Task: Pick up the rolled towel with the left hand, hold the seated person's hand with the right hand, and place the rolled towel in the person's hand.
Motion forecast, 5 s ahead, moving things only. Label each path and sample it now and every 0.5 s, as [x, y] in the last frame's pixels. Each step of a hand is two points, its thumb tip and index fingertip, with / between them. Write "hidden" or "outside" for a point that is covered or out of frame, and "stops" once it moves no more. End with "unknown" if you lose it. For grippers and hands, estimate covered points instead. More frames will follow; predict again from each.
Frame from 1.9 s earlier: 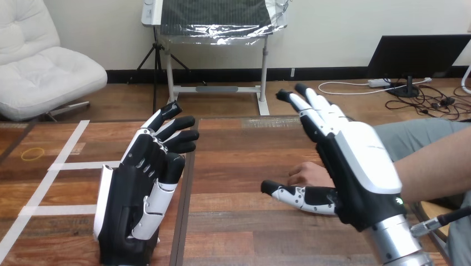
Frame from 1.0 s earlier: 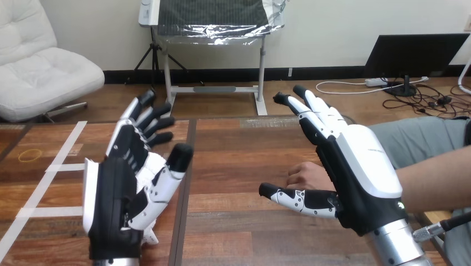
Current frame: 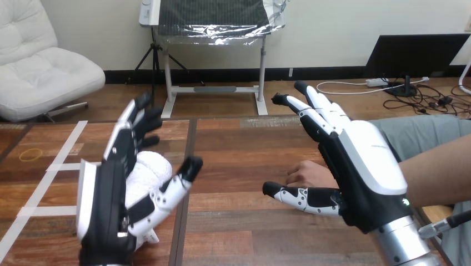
left robot hand: [196, 160]/[146, 97] [202, 182]/[156, 123] [207, 186]/[155, 122] [200, 190]/[145, 123] [192, 189]/[132, 118] [186, 187]/[125, 118] [180, 183]/[122, 123] [178, 177]/[126, 125] [178, 176]/[132, 131] [177, 178]/[131, 139] [178, 180]/[131, 144]
right robot hand: [265, 188]/[274, 98] [266, 186]/[274, 94] [265, 186]/[274, 91] [266, 189]/[276, 94] [266, 191]/[277, 96] [267, 191]/[277, 97] [270, 191]/[279, 98] [271, 191]/[280, 100] [272, 193]/[280, 103] [275, 195]/[280, 106] [276, 195]/[281, 107]
human hand on the right: outside outside outside outside outside outside [468, 134]/[458, 132] [469, 135]/[462, 135] [470, 135]/[465, 138] stops

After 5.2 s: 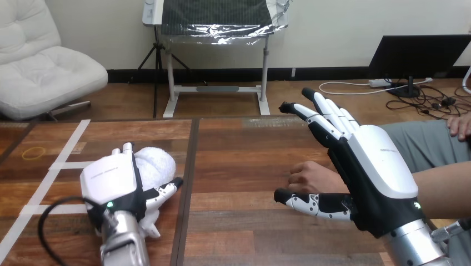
white rolled towel: [141, 193] [139, 189] [138, 187] [129, 187] [122, 187] [117, 187] [122, 187] [138, 188] [153, 188] [168, 187] [185, 188]
left robot hand: [180, 181]/[130, 146] [180, 182]/[128, 148] [178, 191]/[130, 155] [168, 193]/[120, 159] [158, 194]/[113, 160] [146, 195]/[111, 161] [148, 198]/[117, 161] [161, 198]/[132, 161] [174, 198]/[146, 162] [191, 194]/[158, 160] [211, 193]/[171, 163]
right robot hand: [276, 195]/[281, 107] [280, 193]/[285, 107] [284, 195]/[291, 110] [284, 196]/[291, 113] [285, 196]/[291, 115] [286, 194]/[291, 115] [286, 193]/[291, 116] [287, 193]/[290, 118] stops
human hand on the right: [470, 136]/[461, 139] [464, 131]/[451, 134] [439, 118]/[422, 120] outside outside outside outside outside outside outside outside

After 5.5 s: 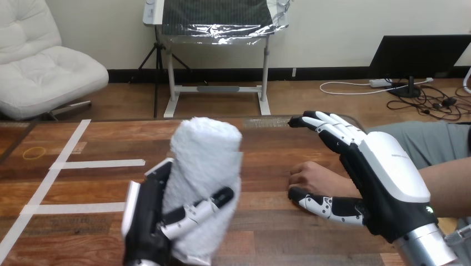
white rolled towel: [202, 189] [222, 193] [226, 189] [229, 190] [225, 187] [223, 183] [221, 178] [222, 170] [227, 159] [229, 154] [232, 152]
left robot hand: [231, 193]/[183, 165] [251, 202]/[202, 166] [256, 200]/[207, 162] [258, 202]/[210, 162] [255, 199]/[205, 159] [252, 193]/[205, 154] [249, 186]/[205, 150] [249, 178]/[208, 143] [253, 167]/[214, 133] [254, 163]/[217, 132] [256, 161]/[219, 130]
right robot hand: [290, 193]/[290, 123] [304, 188]/[305, 118] [317, 193]/[316, 123] [327, 203]/[322, 132] [344, 213]/[339, 143] [351, 220]/[343, 152] [358, 227]/[347, 161] [365, 232]/[351, 168] [371, 234]/[354, 171] [372, 235]/[356, 173] [375, 234]/[359, 175]

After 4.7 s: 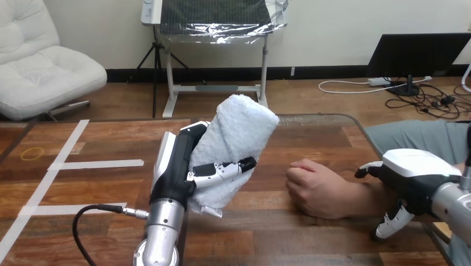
right robot hand: [373, 236]/[357, 174] [376, 233]/[361, 176] [378, 231]/[365, 178] [378, 229]/[370, 180] [379, 227]/[375, 183] [382, 225]/[378, 184] [381, 225]/[379, 183] [381, 224]/[377, 181] [378, 224]/[375, 179] [376, 219]/[374, 175] [377, 218]/[375, 173]
human hand on the left: [291, 164]/[293, 179] [292, 164]/[294, 179] [292, 164]/[295, 179] [293, 164]/[295, 179] [293, 164]/[295, 179] [294, 163]/[296, 178] [294, 163]/[296, 178] [293, 161]/[290, 178] [290, 157]/[275, 175] [288, 153]/[275, 168] [288, 151]/[277, 165]

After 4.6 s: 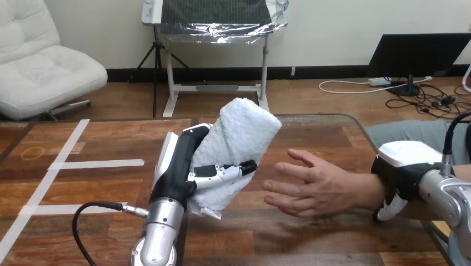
white rolled towel: [232, 156] [232, 156] [234, 158] [235, 161] [235, 166] [235, 173] [237, 179] [239, 183] [241, 185] [244, 188] [245, 189]
left robot hand: [255, 165]/[220, 132] [256, 166]/[221, 132] [257, 168]/[222, 134] [258, 171]/[224, 136] [258, 177]/[227, 141] [258, 186]/[230, 148] [258, 194]/[234, 154] [259, 198]/[239, 157] [263, 201]/[243, 159] [265, 204]/[246, 161] [267, 206]/[248, 162]
right robot hand: [376, 218]/[374, 174] [377, 218]/[375, 172] [377, 215]/[376, 169] [376, 213]/[376, 166] [374, 210]/[375, 163] [371, 206]/[373, 159] [368, 200]/[370, 153] [365, 195]/[368, 146] [364, 191]/[367, 142] [366, 193]/[369, 143] [368, 193]/[371, 143]
human hand on the left: [288, 152]/[276, 167] [288, 150]/[278, 165] [288, 147]/[279, 161] [287, 143]/[280, 156] [285, 140]/[278, 153] [281, 138]/[273, 152] [275, 137]/[264, 148] [271, 137]/[254, 143] [269, 137]/[246, 138] [272, 145]/[247, 143] [273, 146]/[252, 146]

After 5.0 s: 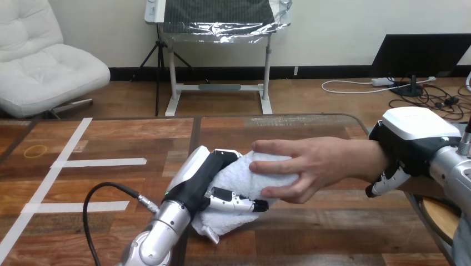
white rolled towel: [245, 189] [247, 187] [249, 185] [249, 185] [249, 186] [249, 185] [249, 183] [249, 183] [249, 183] [247, 180] [249, 170]
left robot hand: [267, 206]/[248, 162] [269, 204]/[250, 160] [271, 202]/[252, 157] [270, 202]/[254, 157] [272, 205]/[253, 155] [276, 205]/[254, 148] [277, 204]/[258, 140] [277, 204]/[259, 138] [277, 205]/[259, 139] [273, 202]/[257, 134] [250, 195]/[234, 124]
right robot hand: [368, 193]/[371, 143] [369, 192]/[372, 143] [370, 191]/[373, 142] [370, 191]/[372, 142] [371, 189]/[368, 139] [372, 186]/[365, 131] [372, 185]/[364, 119] [372, 184]/[365, 115] [374, 184]/[367, 114] [382, 178]/[376, 107] [392, 169]/[388, 93]
human hand on the left: [273, 146]/[252, 146] [274, 145]/[256, 143] [275, 143]/[259, 141] [276, 143]/[259, 141] [276, 143]/[260, 141] [275, 142]/[260, 139] [275, 139]/[260, 137] [274, 138]/[259, 135] [274, 137]/[259, 135] [273, 134]/[257, 132] [274, 126]/[259, 123]

